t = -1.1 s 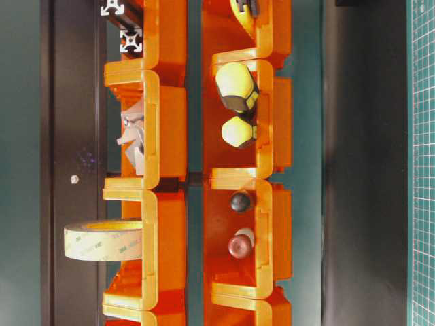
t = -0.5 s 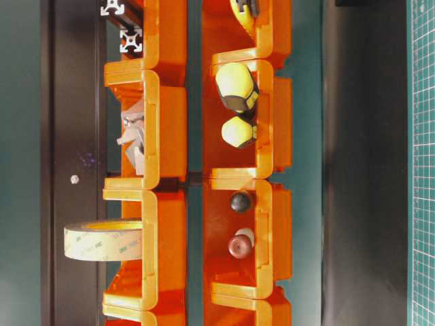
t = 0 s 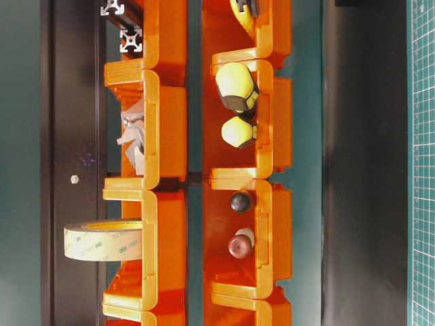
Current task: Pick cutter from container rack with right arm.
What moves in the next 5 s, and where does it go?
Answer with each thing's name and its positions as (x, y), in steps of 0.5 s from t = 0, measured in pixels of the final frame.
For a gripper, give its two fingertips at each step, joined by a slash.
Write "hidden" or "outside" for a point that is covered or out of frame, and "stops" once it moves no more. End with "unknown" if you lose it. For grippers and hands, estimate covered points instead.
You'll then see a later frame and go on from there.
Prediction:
yellow box cutter: (245, 12) (245, 12) (245, 12) (245, 12) (230, 13) (196, 14) (188, 28) (272, 87) (356, 146) hidden hidden
black robot gripper: outside outside outside (216, 8)/(255, 0) (226, 10)/(257, 0) outside outside outside (382, 183)/(412, 175) (389, 182)/(417, 167) (400, 180)/(424, 154)

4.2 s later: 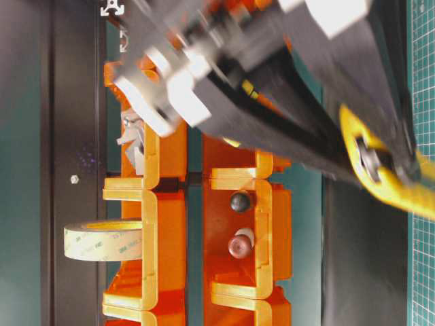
black robot gripper: (382, 183)/(412, 175) (393, 181)/(420, 162) (405, 179)/(427, 149) (416, 177)/(434, 136) (413, 133)/(433, 87) (244, 67)/(287, 26) outside outside outside outside outside

